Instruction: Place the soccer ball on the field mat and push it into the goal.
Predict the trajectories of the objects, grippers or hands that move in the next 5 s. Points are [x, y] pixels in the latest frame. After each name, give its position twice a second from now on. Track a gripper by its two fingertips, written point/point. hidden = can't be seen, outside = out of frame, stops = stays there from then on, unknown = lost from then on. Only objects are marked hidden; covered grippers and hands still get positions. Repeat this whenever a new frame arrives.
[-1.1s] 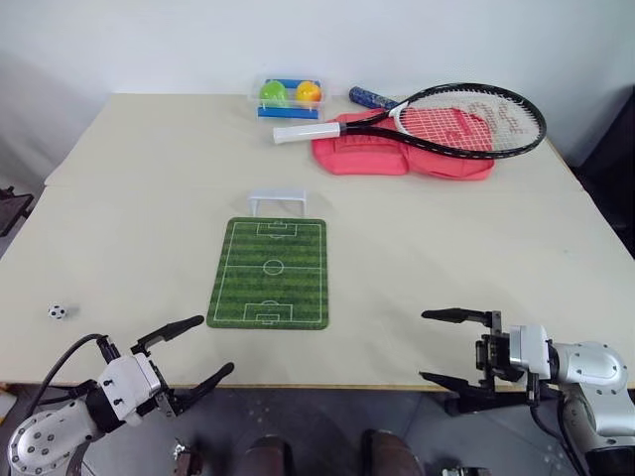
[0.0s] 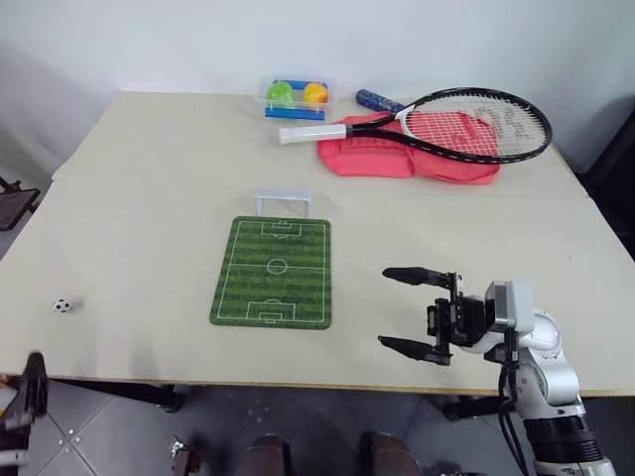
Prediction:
small soccer ball: [57, 311] [57, 311] [48, 316] [68, 304] [162, 292] [247, 306] [267, 309] stops
left gripper: [30, 357]/[38, 353] [34, 284]/[43, 279] [38, 303]/[78, 296] [68, 295]/[86, 294] [169, 281]/[181, 290] [260, 299]/[262, 314] [282, 299]/[282, 322] [284, 292]/[285, 325] [248, 294]/[247, 335] [207, 369]/[209, 376] [266, 329]/[267, 336]
right gripper: [383, 272]/[378, 338] [386, 285]/[381, 346] [386, 281]/[378, 343] [386, 278]/[376, 339] [398, 283]/[389, 345] [410, 290]/[400, 352] [409, 292]/[399, 355] [406, 293]/[396, 355] [392, 292]/[383, 354] [399, 266]/[385, 325] [396, 278]/[386, 338]

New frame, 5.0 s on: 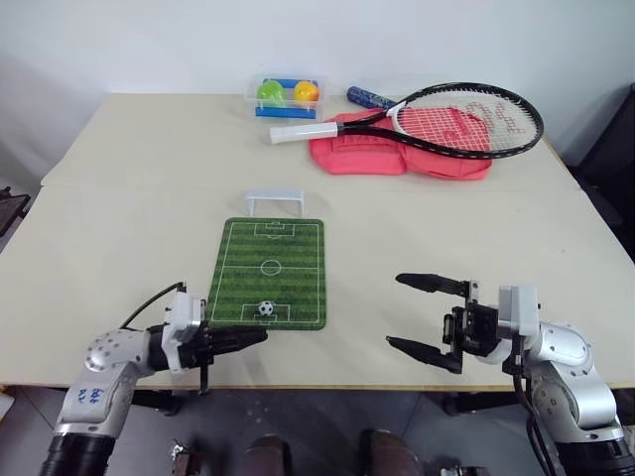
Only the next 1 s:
small soccer ball: [268, 307] [269, 269] [271, 221]
left gripper: [266, 329]/[267, 336] [269, 297]/[271, 303] [267, 262]/[270, 267]
right gripper: [396, 278]/[386, 338] [404, 279]/[387, 332] [413, 274]/[386, 320]

